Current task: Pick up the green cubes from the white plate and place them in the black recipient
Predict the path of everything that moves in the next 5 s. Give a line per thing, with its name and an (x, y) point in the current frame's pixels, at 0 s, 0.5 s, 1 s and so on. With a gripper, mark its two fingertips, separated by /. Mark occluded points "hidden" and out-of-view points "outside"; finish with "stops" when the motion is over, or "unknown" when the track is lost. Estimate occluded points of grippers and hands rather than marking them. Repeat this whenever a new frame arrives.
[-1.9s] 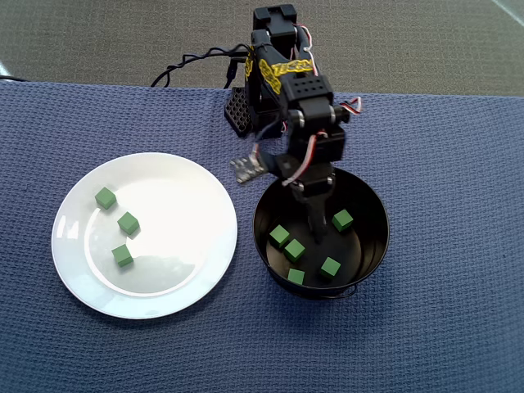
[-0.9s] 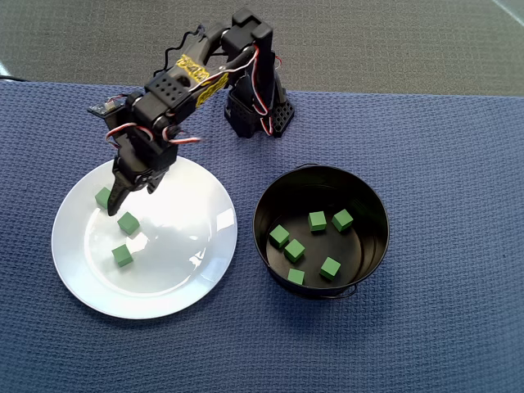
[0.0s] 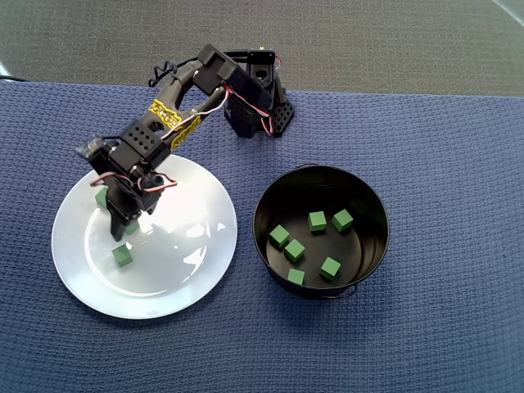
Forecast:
green cube: (128, 223) (128, 223) (129, 224) (136, 213) (180, 208) (269, 221) (312, 239) stops
gripper: (148, 217)/(127, 236) (143, 215)/(126, 233) (138, 214)/(125, 228) (133, 215)/(131, 218) (158, 193)/(156, 195) (288, 213)/(288, 216) (316, 233)/(320, 252) (262, 217)/(260, 248) (143, 195)/(114, 216) (126, 183)/(98, 201) (120, 187)/(97, 204)

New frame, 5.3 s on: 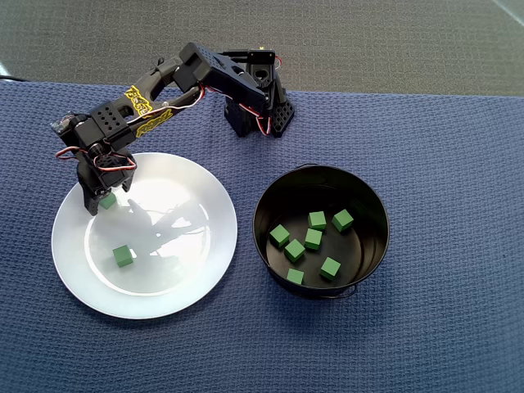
green cube: (106, 197) hidden (106, 197) (110, 195) (115, 192) (170, 193) (288, 226) (320, 257) (326, 258) stops
gripper: (123, 194)/(103, 209) (128, 195)/(114, 214) (119, 191)/(106, 209) (115, 191)/(111, 196) (118, 187)/(116, 190) (178, 188)/(177, 190) (302, 217)/(303, 220) (312, 220)/(320, 249) (181, 209)/(176, 237) (134, 219)/(129, 247) (124, 230)/(127, 252)

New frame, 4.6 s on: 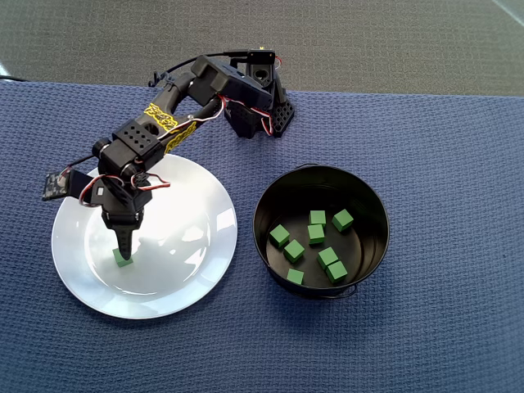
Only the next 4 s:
green cube: (123, 255) (123, 255) (150, 234) (177, 212) (204, 191) (309, 201) (301, 235) stops
gripper: (131, 222)/(128, 249) (123, 233)/(126, 255) (121, 241)/(122, 257) (124, 234)/(123, 237) (205, 190)/(205, 193) (306, 198)/(307, 201) (318, 205)/(328, 232) (251, 160)/(251, 160) (246, 152)/(246, 152)

